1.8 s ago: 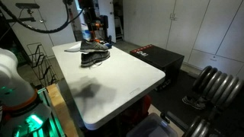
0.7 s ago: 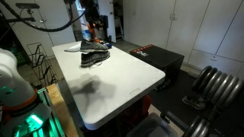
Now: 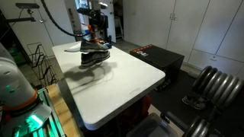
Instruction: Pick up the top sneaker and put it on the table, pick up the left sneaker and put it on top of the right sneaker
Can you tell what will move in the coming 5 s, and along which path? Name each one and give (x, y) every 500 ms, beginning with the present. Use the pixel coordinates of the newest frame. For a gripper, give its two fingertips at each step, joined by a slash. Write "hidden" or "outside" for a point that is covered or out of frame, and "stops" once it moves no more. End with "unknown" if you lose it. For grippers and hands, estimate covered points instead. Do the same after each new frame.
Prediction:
gray running sneaker: (94, 46) (94, 46) (94, 46) (94, 46) (94, 46) (94, 47) (94, 47) (95, 46) (97, 43) (98, 43) (99, 49)
gripper: (101, 34)/(94, 32) (101, 34)/(93, 32) (97, 38)/(89, 35) (97, 41)/(90, 38) (96, 44)/(90, 41) (94, 46)/(89, 43) (91, 44)/(90, 44) (92, 44)/(92, 44) (94, 39)/(94, 39) (95, 40)/(94, 40) (95, 44)/(94, 44)

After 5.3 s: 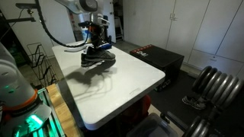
gray running sneaker: (100, 54) (102, 58) (104, 61) (105, 63) stops
gripper: (97, 51)/(96, 51) (100, 57)/(100, 57) (101, 62)/(100, 62) (101, 60)/(99, 58) (94, 54)/(92, 50) (91, 54)/(89, 51) (92, 55)/(89, 52) (89, 56)/(87, 53) (88, 58)/(87, 55) (88, 59)/(87, 56) (87, 59)/(87, 58)

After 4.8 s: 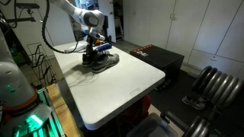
gray running sneaker: (95, 59) (95, 56) (92, 47) (88, 43) (83, 42) (83, 43) (86, 45) (92, 47) (95, 46) (98, 47) (101, 50)
gripper: (87, 59)/(87, 58) (88, 58)/(88, 58) (88, 51)/(88, 50) (82, 45)/(82, 45) (74, 42)/(73, 41) (74, 42)/(73, 42) (75, 44)/(75, 43) (81, 46)/(81, 45) (86, 46)/(85, 45) (91, 47)/(91, 47) (94, 50)/(94, 49)

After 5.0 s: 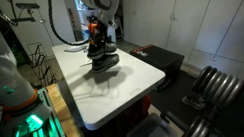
gray running sneaker: (101, 50) (102, 51) (102, 51) (102, 51) (102, 51) (102, 51) (98, 53) (94, 55) (91, 57) stops
gripper: (94, 50)/(94, 49) (95, 50)/(95, 50) (95, 50)/(95, 50) (96, 50)/(94, 49) (96, 50)/(95, 48) (97, 49)/(95, 47) (97, 48)/(95, 47) (98, 45)/(97, 43) (97, 44)/(96, 42) (94, 40)/(93, 38) (86, 40)/(83, 40)

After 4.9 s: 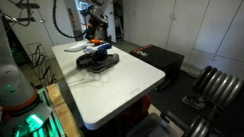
gripper: (89, 41)/(87, 39) (84, 41)/(81, 40) (81, 41)/(79, 42) (80, 45)/(79, 48) (86, 48)/(86, 52) (87, 50)/(86, 54) (83, 50)/(81, 55) (84, 52)/(81, 57) (84, 54)/(82, 58) stops

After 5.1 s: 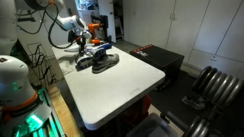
gray running sneaker: (90, 58) (90, 57) (90, 56) (88, 57) (87, 57) (86, 57) (85, 56) (85, 54) (86, 50) (86, 47) (86, 45)
gripper: (82, 56)/(82, 57) (82, 54)/(81, 55) (82, 54)/(82, 54) (81, 55)/(81, 55) (79, 60)/(78, 61) (78, 60)/(78, 60) (77, 58)/(76, 58) (77, 58)/(77, 58) (80, 54)/(79, 54) (81, 53)/(80, 53) (81, 51)/(80, 50)

